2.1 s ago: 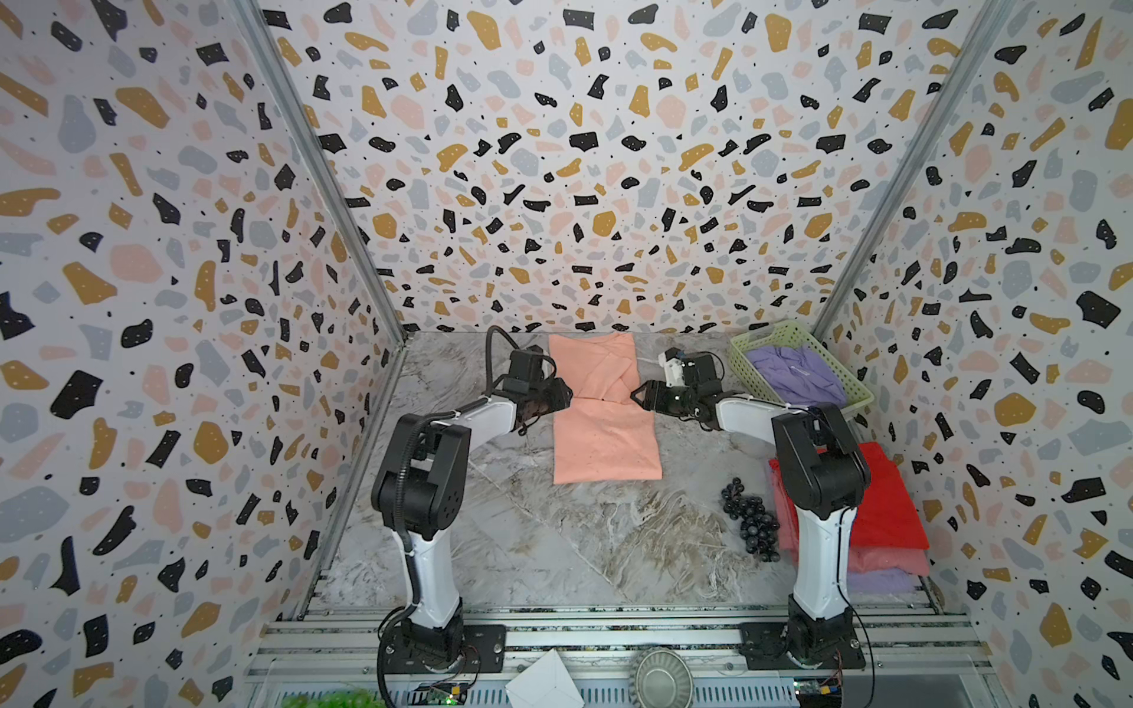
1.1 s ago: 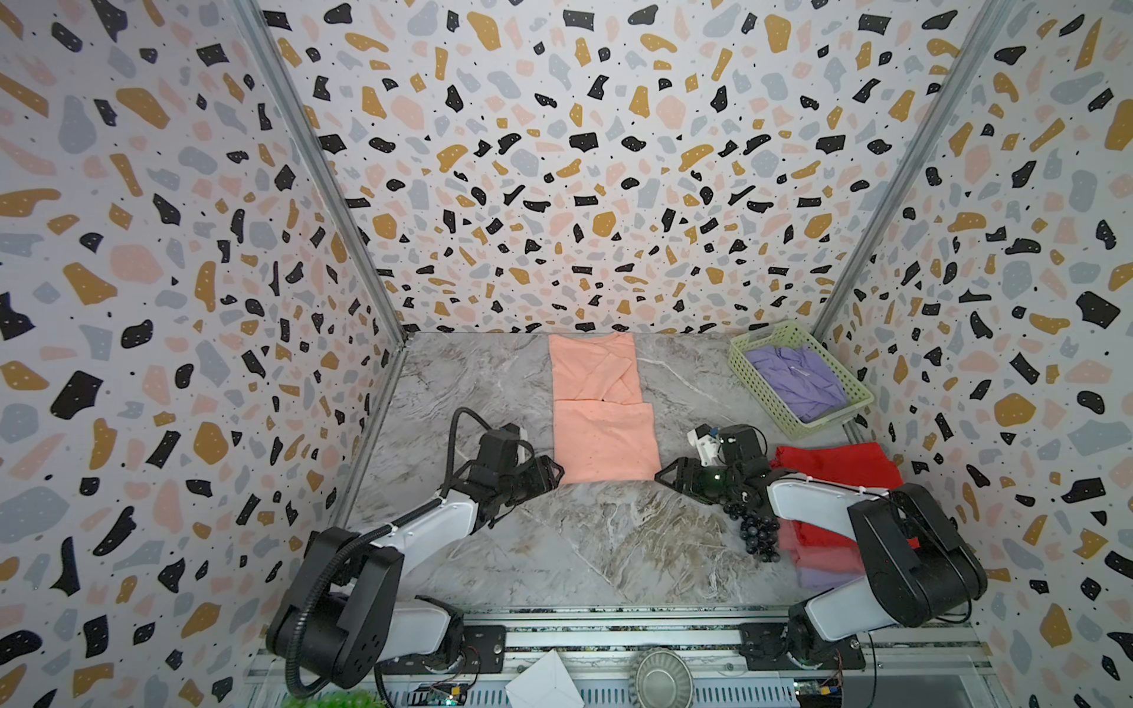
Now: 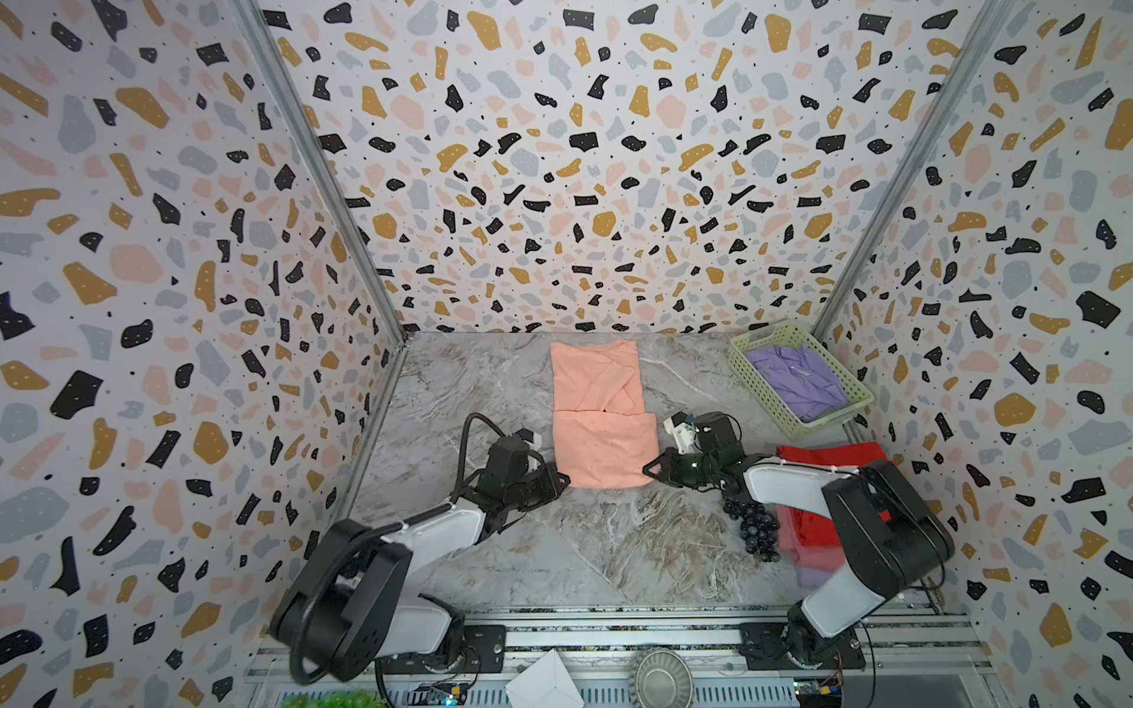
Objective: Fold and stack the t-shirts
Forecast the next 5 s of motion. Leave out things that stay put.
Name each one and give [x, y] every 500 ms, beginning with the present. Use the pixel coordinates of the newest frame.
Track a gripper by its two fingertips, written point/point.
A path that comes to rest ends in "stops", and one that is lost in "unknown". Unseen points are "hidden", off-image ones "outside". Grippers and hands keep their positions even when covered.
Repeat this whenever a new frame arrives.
peach t-shirt: [602, 418] [609, 462] [609, 450] [607, 434] [616, 423] [616, 423] [616, 423] [629, 420] [645, 417] [655, 425] [664, 437]
left gripper: [570, 480]/[566, 485] [570, 514]/[568, 519] [579, 464]/[577, 469] [581, 391]/[577, 396] [572, 363]/[566, 373] [575, 394]/[569, 406] [578, 426]/[571, 439] [602, 433]/[596, 445] [631, 435]/[626, 443] [633, 440]/[627, 450] [627, 446]/[621, 458]
right gripper: [643, 469]/[648, 474] [654, 513]/[658, 520] [635, 467]/[639, 474] [637, 402]/[641, 409] [664, 366]/[676, 384] [644, 384]/[655, 399] [624, 402]/[634, 415] [639, 421]/[650, 435] [664, 440]/[675, 456] [674, 447]/[683, 461] [681, 450]/[687, 461]

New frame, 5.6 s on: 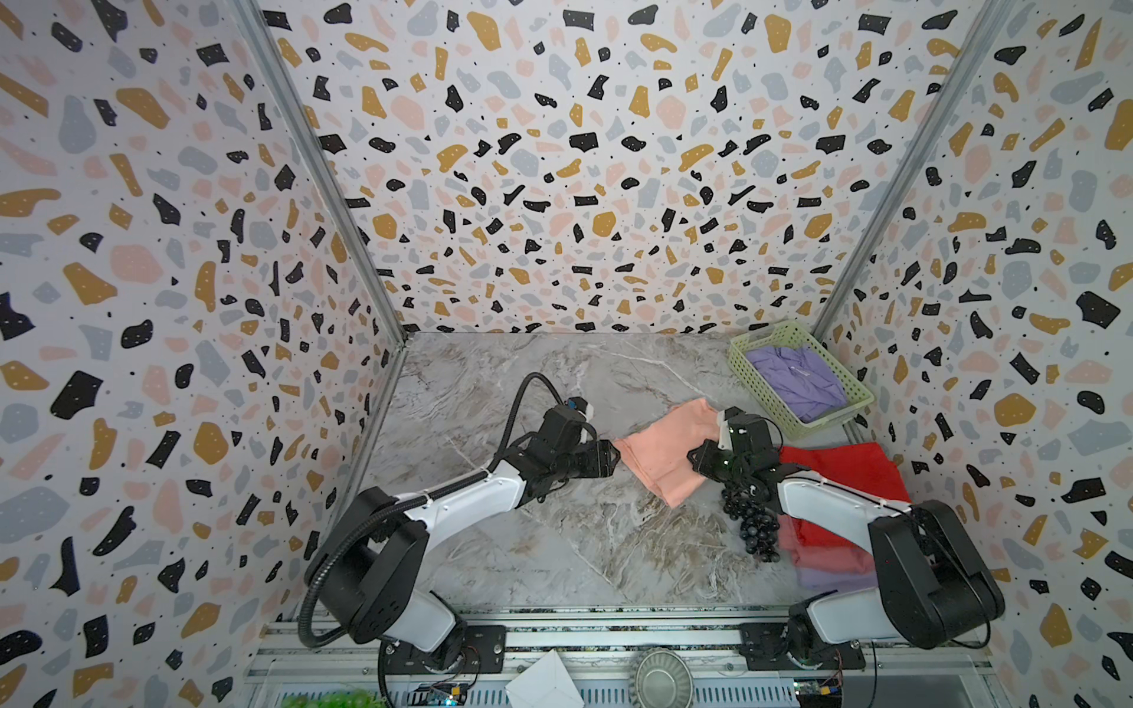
peach t-shirt: [674, 451] [726, 413] [800, 394] [856, 422] [844, 461] [844, 476] [849, 480] [857, 486] [862, 488] stops
left gripper: [620, 453]/[614, 469] [606, 443]/[600, 462] [598, 436]/[591, 458] [598, 435]/[590, 457] [599, 435]/[591, 457] [597, 435]/[589, 457] [595, 432]/[588, 455] [578, 416]/[574, 443] [513, 398]/[523, 430] [447, 409]/[473, 442] [445, 435]/[470, 467]
right gripper: [689, 453]/[692, 462] [735, 416]/[736, 427] [801, 399]/[803, 410] [854, 421]/[858, 430] [854, 445]/[869, 444] [867, 439]/[897, 424] [854, 442]/[885, 430] [829, 456]/[852, 442] [801, 438]/[814, 420] [761, 455]/[771, 431] [748, 468]/[756, 439]

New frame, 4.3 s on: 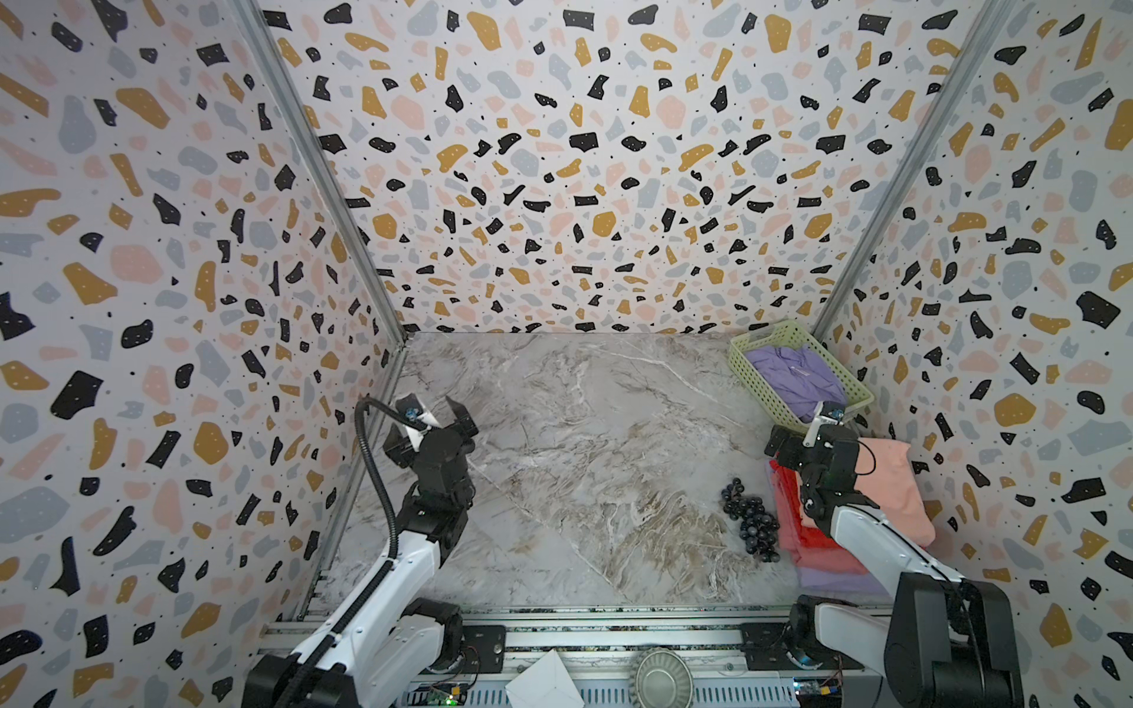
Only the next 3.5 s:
left gripper: [448, 398]/[475, 432] [446, 425]/[471, 457] [448, 438]/[472, 468] [453, 432]/[476, 461] stops
right gripper: [767, 450]/[777, 428] [753, 463]/[762, 436] [742, 469]/[749, 439] stops

